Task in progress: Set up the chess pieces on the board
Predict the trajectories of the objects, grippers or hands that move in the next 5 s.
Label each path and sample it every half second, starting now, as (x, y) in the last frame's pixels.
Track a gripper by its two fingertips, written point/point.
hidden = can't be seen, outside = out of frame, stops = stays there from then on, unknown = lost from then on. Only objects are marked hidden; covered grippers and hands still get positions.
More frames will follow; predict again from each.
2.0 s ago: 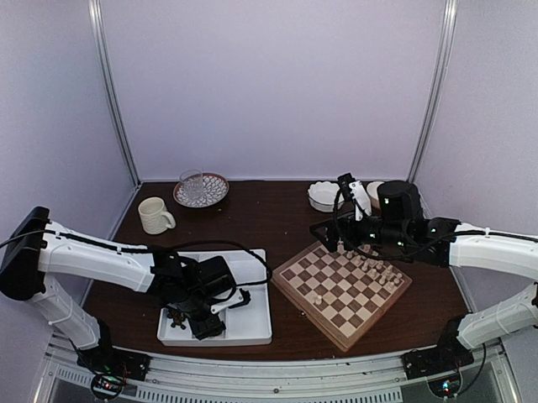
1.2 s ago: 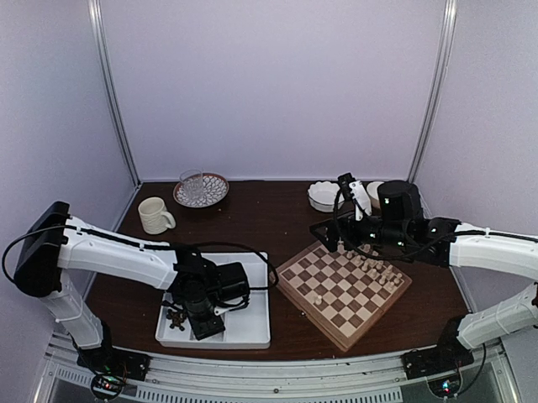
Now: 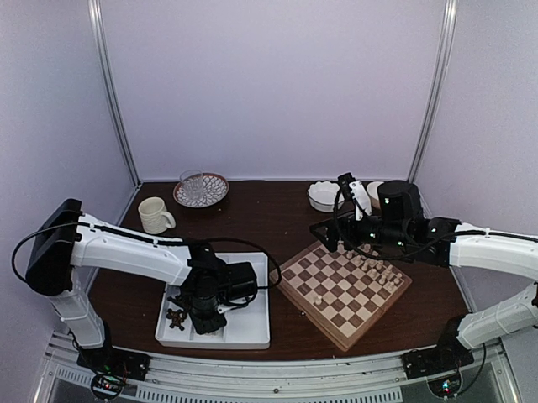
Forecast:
light wooden chess piece: hidden hidden hidden hidden hidden hidden (223, 298) (223, 299) hidden hidden (234, 291)
light wooden pawn: (213, 332) hidden hidden hidden hidden hidden (212, 310) (212, 311) (211, 311) (210, 304) (220, 306)
robot's left gripper: (202, 317)/(208, 329) (210, 322)/(211, 322) (216, 339)/(216, 340) (214, 344)/(214, 346) (199, 335)/(200, 337) (201, 304)/(203, 308) (206, 278)/(216, 290) (208, 287)/(218, 300) (212, 295)/(219, 303) (212, 287)/(215, 291) (222, 286)/(224, 291)
robot's right gripper: (311, 229)/(336, 219) (310, 229)/(336, 219) (310, 229)/(336, 219) (310, 229)/(336, 219) (310, 229)/(336, 219) (310, 229)/(335, 219) (310, 229)/(335, 219) (310, 229)/(335, 220) (309, 230)/(334, 221) (302, 237)/(326, 227) (267, 274)/(279, 258)

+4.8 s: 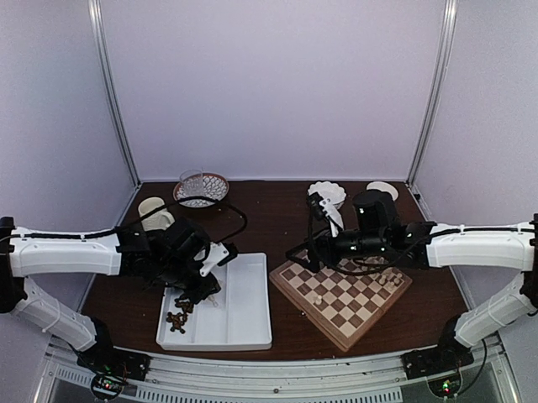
light wooden chess piece: (211, 296) (225, 306) (229, 312) (229, 306) (233, 294) (238, 285) (236, 289) (234, 293) (231, 294) (226, 291) (226, 292)
light wooden chess piece: hidden (234, 292) (239, 297) hidden (239, 292) (245, 283) (244, 288) (243, 292) (249, 286) (292, 240) (329, 223)
light wooden pawn: (214, 301) (226, 311) (230, 316) (230, 316) hidden (240, 291) (239, 295) (238, 299) (235, 299) (229, 296) (229, 298)
robot's left gripper: (216, 286)/(218, 290) (232, 295)/(234, 299) (237, 300)/(238, 305) (234, 291)/(238, 307) (217, 269)/(230, 295) (228, 282)/(233, 304) (231, 288)/(236, 305) (233, 293)/(235, 300) (229, 291)/(230, 295) (224, 288)/(225, 292) (225, 290)/(226, 294)
robot's right gripper: (286, 256)/(304, 243) (255, 292)/(262, 278) (238, 300)/(244, 291) (237, 296)/(238, 295) (247, 279)/(248, 277) (249, 279)/(250, 278) (248, 285)/(248, 284) (245, 291)/(245, 289) (251, 284)/(251, 283) (294, 236)/(295, 234) (330, 216)/(331, 215)

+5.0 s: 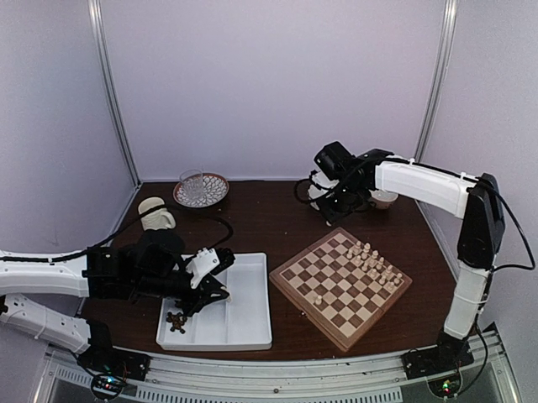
light wooden chess piece: (329, 222) (344, 234) (348, 239) (348, 241) (347, 242) (347, 243) (347, 243) hidden hidden hidden hidden
robot's right gripper: (330, 216)/(331, 215) (344, 230)/(346, 229) (348, 231)/(350, 230) (348, 234)/(350, 234) (347, 237)/(351, 235) (345, 234)/(354, 230) (328, 238)/(337, 231) (319, 289)/(326, 278) (318, 300)/(325, 288) (318, 301)/(323, 293) (318, 293)/(321, 289)

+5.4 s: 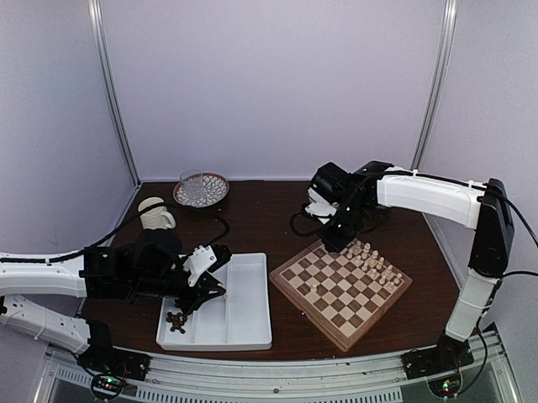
light wooden pawn: (314, 288) (314, 288) (314, 288) (314, 288) (319, 268) (322, 269) (322, 272) (323, 269) (326, 261) (338, 249) (339, 249)
robot's right gripper: (328, 251)/(331, 248) (312, 277)/(319, 267) (312, 287)/(318, 278) (313, 287)/(316, 283) (320, 264)/(322, 262) (323, 267)/(325, 265) (322, 272)/(329, 265) (324, 274)/(328, 270) (326, 259)/(329, 256) (340, 244)/(344, 242) (343, 249)/(346, 246)

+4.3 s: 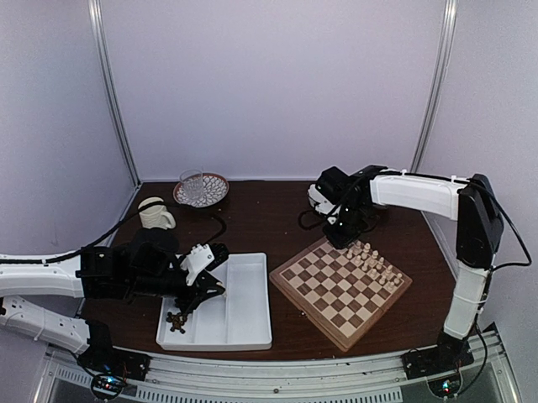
light wooden chess piece: (222, 289) (222, 288) (221, 288) (221, 288) (222, 288) (238, 278) (259, 257) (270, 238) (267, 242) stops
light wooden pawn: (224, 294) (224, 294) (224, 294) (224, 294) (225, 294) (242, 283) (264, 263) (280, 245) stops
robot's left gripper: (220, 286)/(222, 290) (220, 285)/(222, 289) (220, 285)/(222, 289) (220, 285)/(222, 289) (220, 285)/(222, 289) (228, 283)/(230, 287) (271, 241)/(273, 242) (267, 234)/(268, 236) (265, 237)/(265, 240) stops
robot's right gripper: (336, 247)/(340, 245) (342, 246)/(345, 244) (342, 247)/(346, 245) (340, 248)/(347, 244) (334, 237)/(343, 230) (294, 243)/(303, 233) (303, 237)/(313, 225) (296, 251)/(302, 232) (284, 265)/(287, 248) (281, 264)/(282, 251) (281, 256)/(281, 252)

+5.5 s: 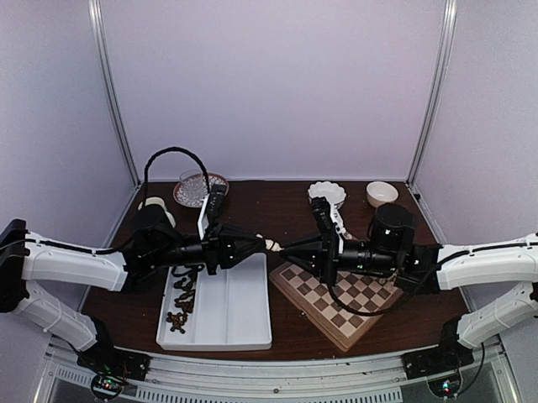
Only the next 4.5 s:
light wooden chess piece: (266, 242) (233, 238) (231, 244) (233, 245) (236, 247) (238, 250) (250, 253) (286, 273) (294, 280) (293, 280)
light wooden pawn: (277, 248) (280, 219) (314, 268) (323, 284) (318, 280) stops
robot's left gripper: (264, 239)/(264, 241) (232, 235)/(234, 237) (230, 243)/(233, 246) (232, 244)/(234, 247) (235, 245)/(237, 248) (236, 246)/(238, 249) (247, 255)/(249, 258) (292, 272)/(294, 275) (293, 279)/(296, 284) (273, 257)/(284, 274)
robot's right gripper: (280, 253)/(280, 250) (282, 221)/(284, 219) (318, 268)/(320, 266) (325, 283)/(326, 281) (317, 281)/(321, 277) (311, 277)/(318, 267) (310, 265)/(319, 255) (319, 232)/(329, 223) (332, 215)/(343, 210) (327, 220)/(336, 215)

